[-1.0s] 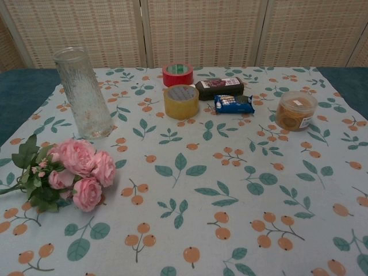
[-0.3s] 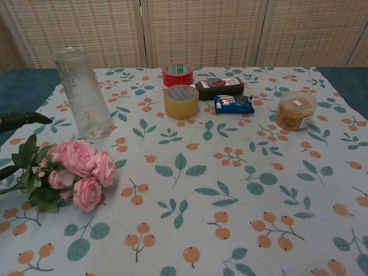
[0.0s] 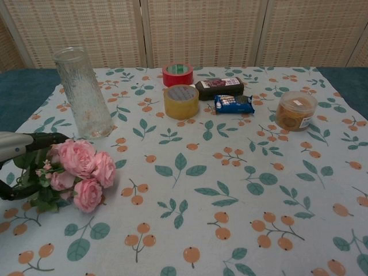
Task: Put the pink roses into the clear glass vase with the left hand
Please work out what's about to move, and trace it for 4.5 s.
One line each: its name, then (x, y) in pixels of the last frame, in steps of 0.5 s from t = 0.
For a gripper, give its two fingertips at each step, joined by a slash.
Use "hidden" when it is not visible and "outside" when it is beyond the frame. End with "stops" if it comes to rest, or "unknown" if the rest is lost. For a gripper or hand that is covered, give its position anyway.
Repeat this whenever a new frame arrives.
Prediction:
pink rose bouquet: (63, 175) (60, 181) (55, 168) (28, 79) (11, 1) (45, 1) (61, 5) (68, 19) (60, 29) (52, 31)
robot gripper: (68, 139)/(42, 186) (70, 150)/(59, 194) (62, 140)/(55, 184) (28, 92)/(30, 123) outside outside outside (75, 21)/(74, 33) (66, 28)/(66, 44) (50, 34)/(58, 62)

